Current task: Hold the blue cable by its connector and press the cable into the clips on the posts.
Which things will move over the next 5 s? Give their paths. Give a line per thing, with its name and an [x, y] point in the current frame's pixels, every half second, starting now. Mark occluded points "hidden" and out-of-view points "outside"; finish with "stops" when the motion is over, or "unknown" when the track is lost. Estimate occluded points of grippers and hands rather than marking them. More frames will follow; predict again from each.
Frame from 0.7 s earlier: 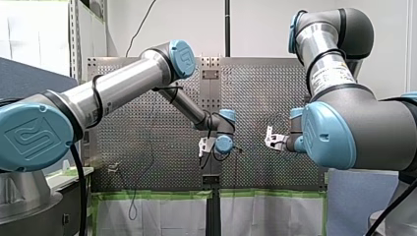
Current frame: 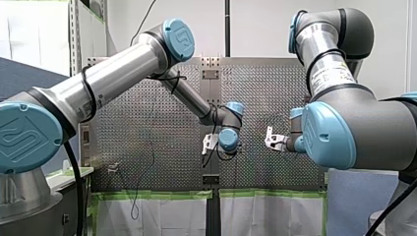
robot's left gripper: [232, 149] [238, 151] [240, 149] [239, 153] [238, 154] [238, 148] [236, 134] [229, 124] [220, 117] [211, 112] [200, 107]
robot's right gripper: [273, 145] [273, 145] [273, 145] [273, 145] [273, 145] [273, 145] [273, 145] [273, 146] [276, 147] [281, 133] [281, 113]

